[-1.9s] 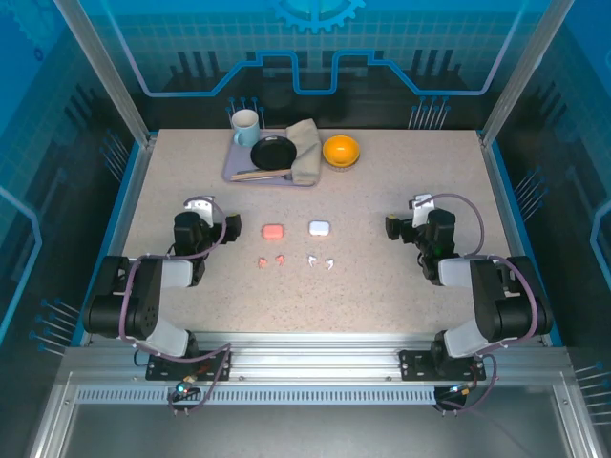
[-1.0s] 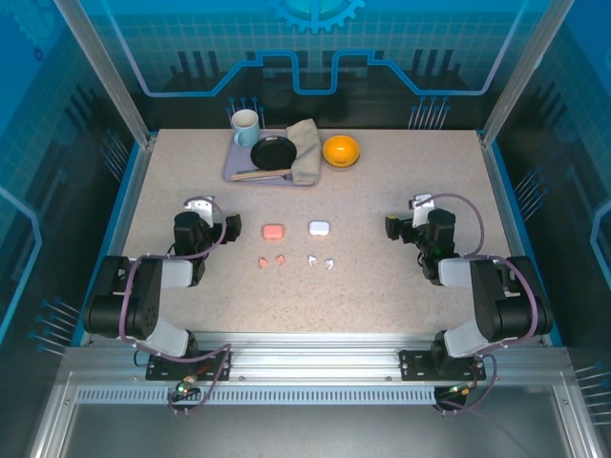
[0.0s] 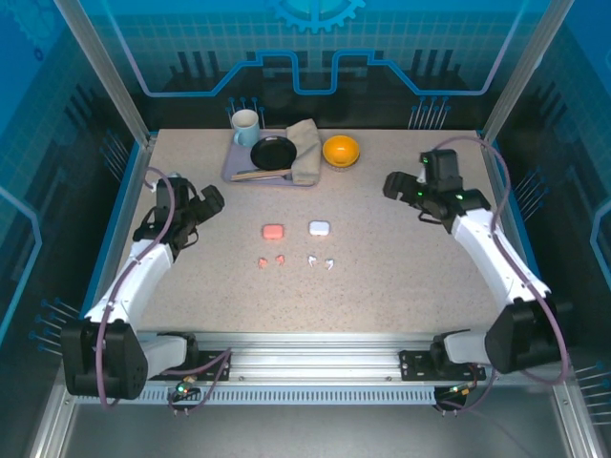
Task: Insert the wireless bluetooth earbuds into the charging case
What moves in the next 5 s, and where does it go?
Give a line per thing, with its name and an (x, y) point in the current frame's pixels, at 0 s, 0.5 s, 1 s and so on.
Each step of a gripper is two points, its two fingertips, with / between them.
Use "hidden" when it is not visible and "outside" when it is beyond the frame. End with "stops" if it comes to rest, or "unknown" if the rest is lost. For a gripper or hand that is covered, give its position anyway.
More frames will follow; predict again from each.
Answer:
white earbud charging case: (319, 228) (319, 228) (319, 228) (319, 228) (319, 228) (320, 228) (321, 228) (337, 232) (340, 223) (343, 214) (344, 210)
robot's left gripper: (184, 214)/(213, 196) (215, 222)/(240, 201) (229, 225)/(251, 202) (234, 223)/(256, 200) (236, 223)/(258, 200) (237, 223)/(259, 200) (239, 222)/(261, 200) (266, 222)/(289, 206) (310, 219)/(330, 209) (324, 220)/(337, 212) (335, 215)/(345, 209)
robot's right gripper: (392, 185)/(420, 195) (318, 213)/(346, 216) (309, 221)/(336, 223) (307, 228)/(333, 229) (310, 229)/(332, 230) (310, 229)/(332, 231) (312, 229)/(331, 230) (330, 229)/(347, 234) (346, 209)/(358, 223) (341, 204)/(350, 220) (339, 203)/(349, 219)

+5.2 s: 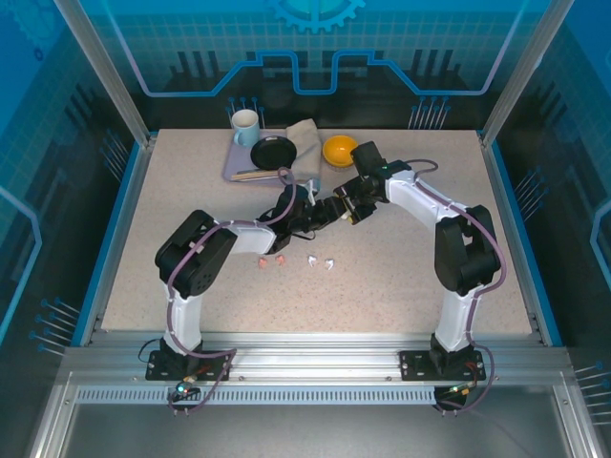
white earbud charging case: (344, 210) (343, 210) (339, 204) (335, 199) (333, 196) (334, 197) (333, 196) (335, 194) stops
robot's left gripper: (338, 212)/(346, 207) (341, 213)/(346, 210) (342, 214)/(346, 211) (332, 198)/(336, 197) (331, 199)/(334, 198) (332, 200)/(335, 199) (332, 198)/(335, 197) (333, 197)/(335, 196) (336, 195)/(338, 194) stops
robot's right gripper: (339, 201)/(348, 217) (338, 203)/(347, 219) (349, 189)/(362, 210) (364, 197)/(382, 211) (346, 199)/(359, 206) (340, 195)/(353, 200) (354, 204)/(365, 211) (355, 202)/(365, 208) (352, 196)/(358, 200) (345, 197)/(350, 201) (342, 195)/(346, 197)

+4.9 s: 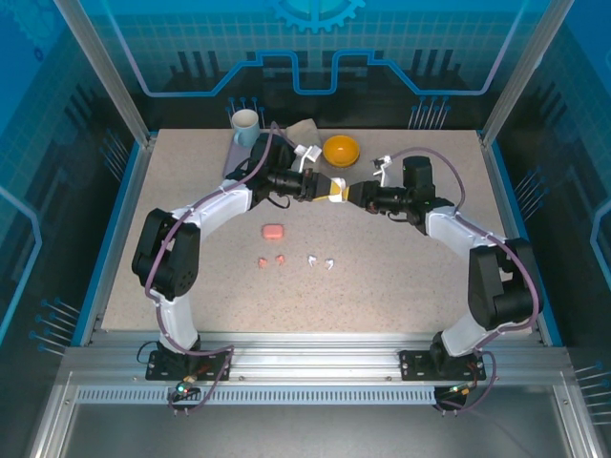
white earbud charging case: (337, 190) (336, 189) (336, 184) (337, 178) (330, 193) (327, 199) (316, 205) (313, 208) (314, 209) (315, 209) (314, 215)
robot's left gripper: (336, 193)/(338, 192) (335, 193)/(338, 191) (334, 192)/(338, 190) (317, 190)/(327, 185) (304, 184)/(318, 182) (302, 199)/(312, 198) (305, 203)/(311, 201) (310, 212)/(315, 210) (312, 217)/(315, 215) (313, 217)/(315, 216) (311, 221)/(314, 220)
robot's right gripper: (342, 195)/(346, 198) (341, 195)/(343, 196) (342, 195)/(342, 195) (346, 185)/(346, 185) (341, 193)/(341, 193) (337, 199)/(337, 199) (325, 204)/(325, 204) (322, 206)/(322, 206) (322, 207)/(322, 207) (323, 207)/(323, 207) (342, 184)/(352, 178)

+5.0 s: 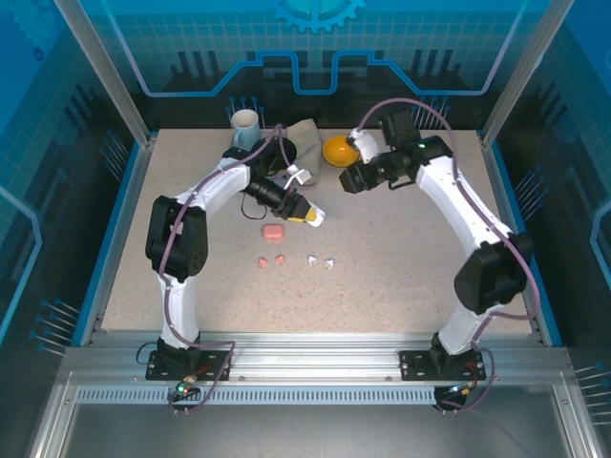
white earbud charging case: (314, 215) (310, 185) (300, 196) (290, 207) (281, 211) (273, 203) stops
robot's left gripper: (311, 221)/(314, 220) (309, 192)/(313, 194) (298, 157)/(305, 161) (285, 204)/(291, 208) (285, 216)/(291, 221) (272, 204)/(278, 209) (272, 201)/(278, 205) stops
robot's right gripper: (341, 184)/(351, 178) (353, 224)/(367, 225) (344, 228)/(359, 231) (337, 234)/(351, 237) (314, 244)/(327, 246) (310, 251)/(323, 255) (309, 256)/(322, 259) stops

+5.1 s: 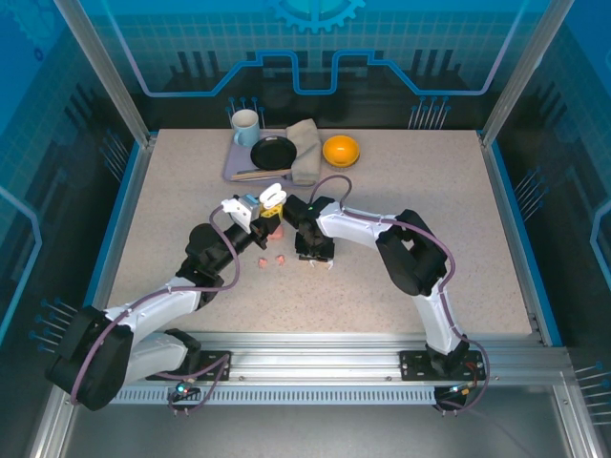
white earbud charging case: (272, 198) (272, 197) (274, 196) (278, 194) (287, 193) (307, 181) (315, 167) stops
robot's left gripper: (274, 200)/(280, 204) (274, 198)/(280, 202) (274, 196)/(280, 201) (277, 195)/(283, 200) (288, 197)/(293, 202) (310, 184)/(314, 189) (319, 170)/(324, 175) stops
robot's right gripper: (310, 259)/(318, 259) (311, 258)/(317, 259) (315, 256)/(322, 257) (331, 229)/(337, 231) (344, 181)/(352, 183) (328, 146)/(335, 147) (313, 157)/(319, 157) (313, 157)/(319, 157) (315, 160)/(321, 159) (311, 160)/(317, 160) (312, 163)/(317, 163)

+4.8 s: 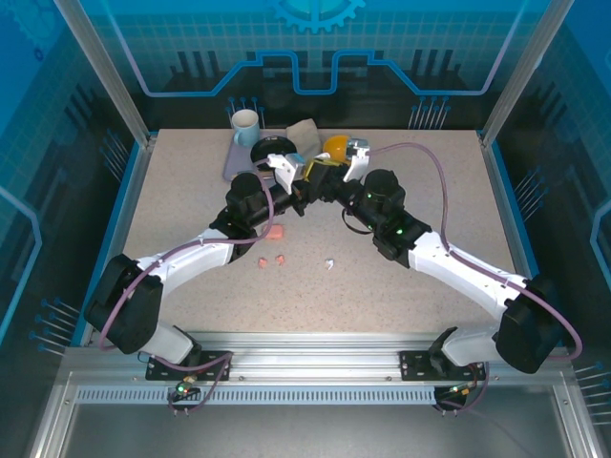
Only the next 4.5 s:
white earbud charging case: (319, 166) (319, 167) (320, 167) (320, 167) (321, 167) (321, 166) (299, 164) (267, 165) (264, 169) (264, 169)
white earbud: hidden hidden hidden hidden hidden (296, 256) (285, 267) stops
robot's left gripper: (321, 171)/(326, 176) (321, 171)/(326, 176) (322, 171)/(327, 176) (323, 169)/(327, 174) (323, 170)/(328, 175) (323, 170)/(327, 175) (299, 169)/(305, 173) (269, 170)/(275, 172) (264, 174)/(271, 176) (264, 174)/(270, 176)
robot's right gripper: (311, 162)/(316, 162) (314, 163)/(320, 162) (317, 166)/(322, 165) (315, 168)/(320, 167) (314, 169)/(324, 167) (316, 165)/(328, 164) (330, 196)/(346, 198) (292, 262)/(309, 261) (286, 265)/(301, 265) (288, 266)/(301, 266)

